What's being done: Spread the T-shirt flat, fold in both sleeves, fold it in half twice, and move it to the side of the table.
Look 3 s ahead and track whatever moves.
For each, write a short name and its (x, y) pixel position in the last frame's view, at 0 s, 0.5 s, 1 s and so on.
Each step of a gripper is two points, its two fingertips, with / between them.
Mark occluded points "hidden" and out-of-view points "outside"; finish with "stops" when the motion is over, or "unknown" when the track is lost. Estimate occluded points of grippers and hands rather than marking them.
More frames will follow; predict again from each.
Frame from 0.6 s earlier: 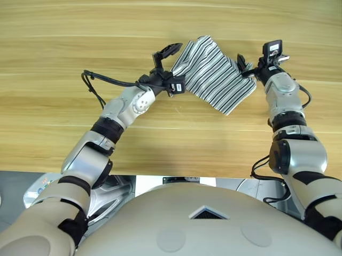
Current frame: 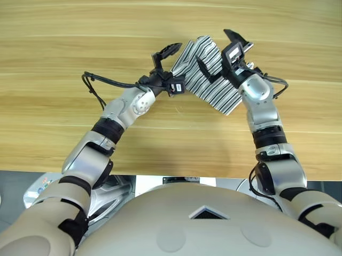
folded striped T-shirt: (213, 75) (222, 66) (325, 87) (327, 89) (325, 87) (327, 88) (328, 89)
left gripper: (182, 44)/(185, 75) (172, 31)/(184, 64) (111, 22)/(143, 41) (94, 37)/(126, 46) (80, 43)/(110, 41) (83, 44)/(110, 41) (85, 44)/(110, 40)
right gripper: (196, 55)/(224, 29) (206, 57)/(232, 32) (310, 75)/(340, 60) outside outside outside (228, 39)/(243, 43)

